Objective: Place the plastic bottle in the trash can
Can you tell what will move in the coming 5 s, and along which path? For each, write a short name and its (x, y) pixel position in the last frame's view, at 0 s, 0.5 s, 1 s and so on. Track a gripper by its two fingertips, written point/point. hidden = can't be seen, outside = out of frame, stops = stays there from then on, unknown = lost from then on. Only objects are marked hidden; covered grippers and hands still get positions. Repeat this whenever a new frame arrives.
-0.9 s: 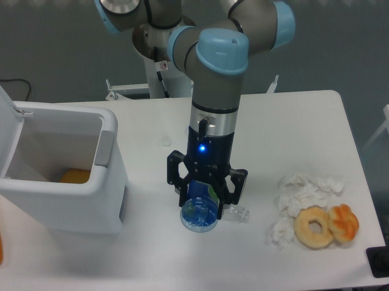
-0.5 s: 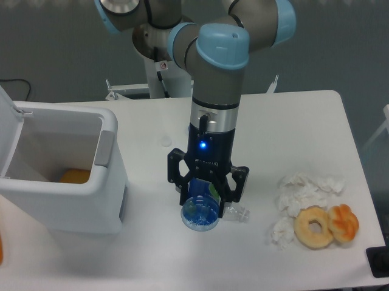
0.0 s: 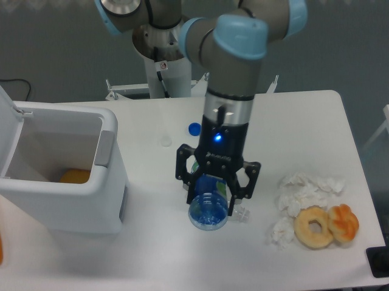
blue plastic bottle: (207, 193) (212, 186) (187, 175) (149, 162) (102, 151) (61, 149) (41, 148) (35, 150) (31, 154) (26, 157) (24, 160)
gripper: (226, 212)/(190, 202) (239, 203)/(199, 192) (223, 200)/(182, 186) (172, 175)/(131, 158) (109, 159)/(69, 139) (63, 158)/(28, 135) (40, 162)/(8, 137) (32, 165)/(1, 139) (30, 167)/(1, 141) (34, 170)/(4, 143) (35, 171)/(6, 144)

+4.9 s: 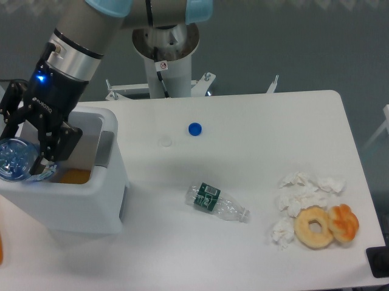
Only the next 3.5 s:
blue plastic bottle: (24, 160) (25, 158) (27, 154) (32, 148) (35, 148) (37, 149) (65, 183) (68, 187)
gripper: (35, 171)/(6, 145) (39, 165)/(9, 138) (43, 162)/(15, 136) (49, 151)/(21, 126) (53, 153)/(25, 129) (55, 154)/(27, 130) (58, 155)/(31, 132) (68, 155)/(35, 128)

